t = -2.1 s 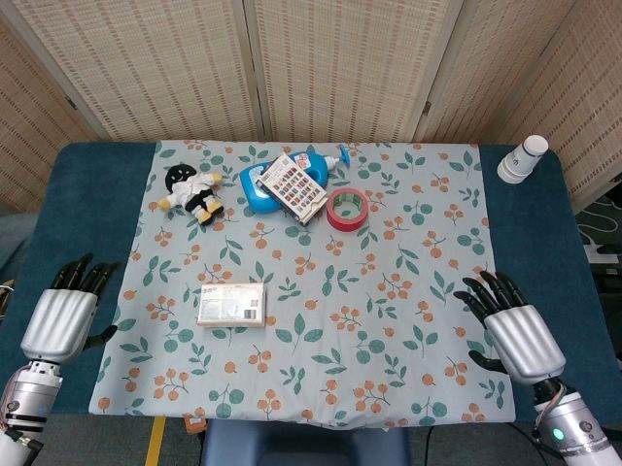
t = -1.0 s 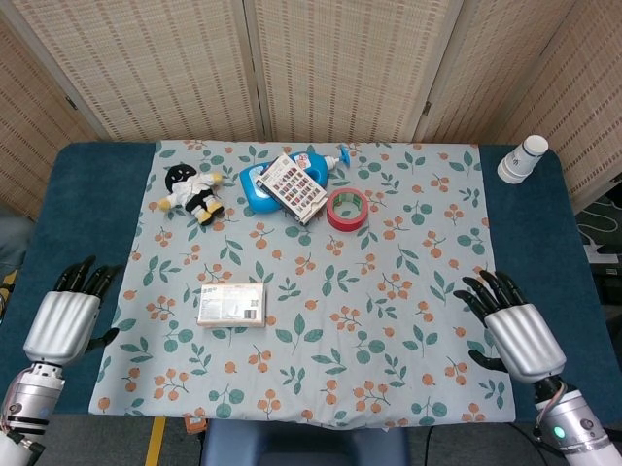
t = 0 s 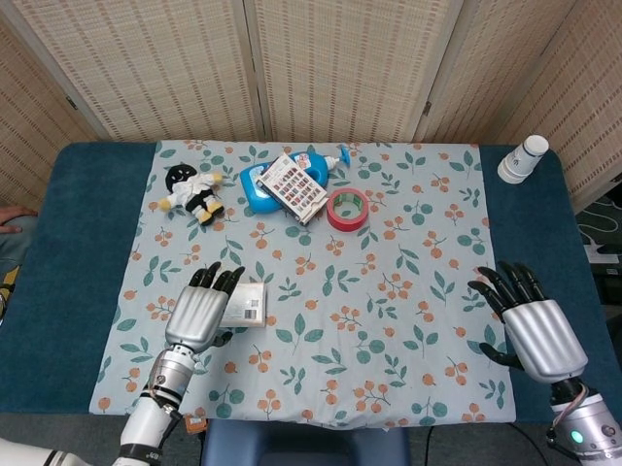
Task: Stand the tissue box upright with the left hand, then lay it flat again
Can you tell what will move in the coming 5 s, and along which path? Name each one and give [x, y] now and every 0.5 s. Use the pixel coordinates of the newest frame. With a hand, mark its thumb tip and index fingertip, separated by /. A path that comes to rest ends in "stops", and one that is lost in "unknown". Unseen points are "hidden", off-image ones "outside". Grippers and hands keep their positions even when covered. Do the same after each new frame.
peach and white tissue box: [231, 305] [231, 305] [231, 305] [231, 305] [231, 305] [231, 305] [234, 303] [265, 269] [248, 244] [236, 259] [252, 279]
left robot hand: [231, 333]/[244, 267] [248, 336]/[259, 272] [258, 333]/[271, 271] [261, 327]/[275, 269] [256, 322]/[267, 269] [253, 321]/[263, 275] [254, 319]/[264, 275] [284, 288]/[281, 239] [258, 260]/[240, 217] [243, 271]/[223, 233] [257, 288]/[242, 249]
right robot hand: [480, 345]/[467, 282] [483, 344]/[472, 282] [487, 341]/[477, 279] [492, 339]/[483, 276] [493, 339]/[485, 276] [492, 339]/[484, 276] [492, 339]/[483, 275] stops

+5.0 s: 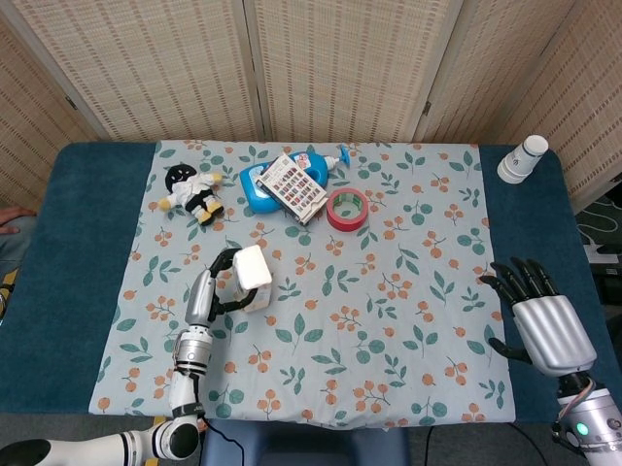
peach and white tissue box: [252, 279] [252, 282] [250, 287] [247, 291] stops
left robot hand: [257, 288]/[242, 249] [254, 290]/[240, 251] [255, 300]/[239, 252] [248, 306]/[227, 250] [237, 308]/[213, 246] [232, 307]/[213, 237] [240, 308]/[236, 237] [254, 324]/[264, 255] [249, 318]/[256, 252] [247, 310]/[255, 250] [245, 306]/[252, 250]

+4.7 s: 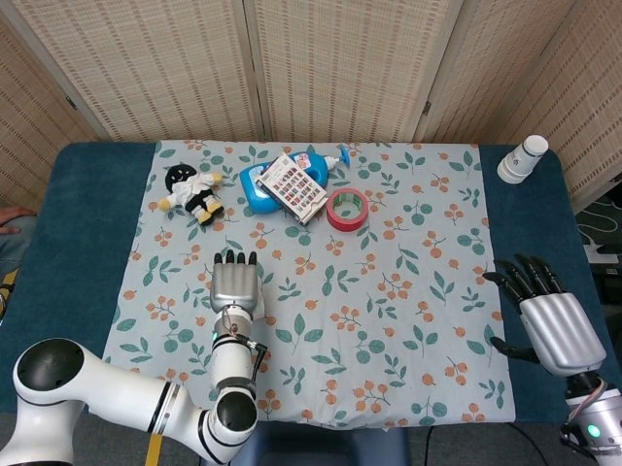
peach and white tissue box: [245, 292] [245, 292] [244, 290] [248, 282] [273, 258] [278, 249] [259, 261] [246, 269] [237, 272] [233, 274] [228, 276]
left robot hand: [246, 308]/[254, 252] [245, 305]/[252, 249] [244, 302]/[249, 247] [251, 298]/[252, 244] [267, 277]/[258, 229] [266, 270]/[252, 227] [244, 282]/[232, 241] [233, 288]/[222, 249] [225, 290]/[214, 251] [220, 293]/[203, 247] [218, 295]/[197, 240]

